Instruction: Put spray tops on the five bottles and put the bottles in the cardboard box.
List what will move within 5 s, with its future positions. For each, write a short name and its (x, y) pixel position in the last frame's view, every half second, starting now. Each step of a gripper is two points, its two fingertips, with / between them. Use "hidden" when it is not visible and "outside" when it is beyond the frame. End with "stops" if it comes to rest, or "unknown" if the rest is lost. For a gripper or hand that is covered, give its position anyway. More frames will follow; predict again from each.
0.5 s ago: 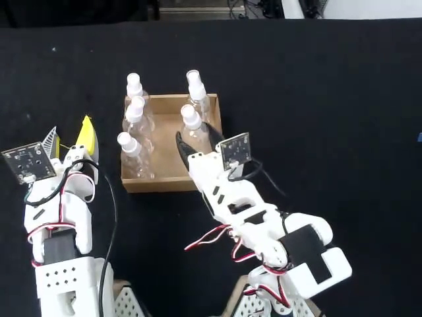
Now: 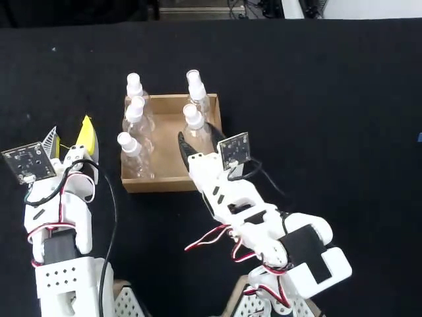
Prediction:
clear spray bottle: (198, 133) (200, 137) (202, 140) stops
left gripper: (55, 126)/(86, 116) (55, 126)/(86, 116) (55, 126)/(86, 116) (55, 126)/(86, 116) (55, 126)/(86, 116) (55, 126)/(86, 116) (55, 126)/(86, 116) (58, 139)/(77, 132) (61, 152)/(67, 149) (79, 182)/(85, 179) (93, 206)/(98, 204)
right gripper: (180, 131)/(206, 122) (182, 131)/(210, 121) (183, 130)/(213, 120) (184, 128)/(216, 117) (184, 125)/(216, 113) (183, 120)/(217, 108) (179, 106)/(214, 90) (232, 110)/(254, 103) (286, 115)/(294, 115) (275, 159)/(281, 158) (269, 196)/(274, 195)

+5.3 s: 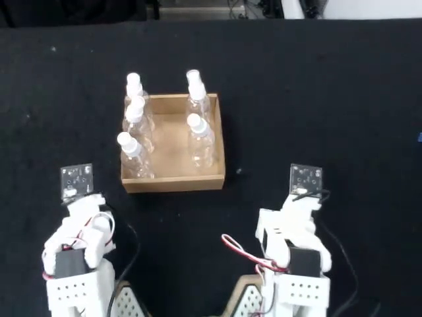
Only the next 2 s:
left gripper: (97, 216)/(102, 214) (98, 217)/(103, 215) (107, 219)/(112, 217) stops

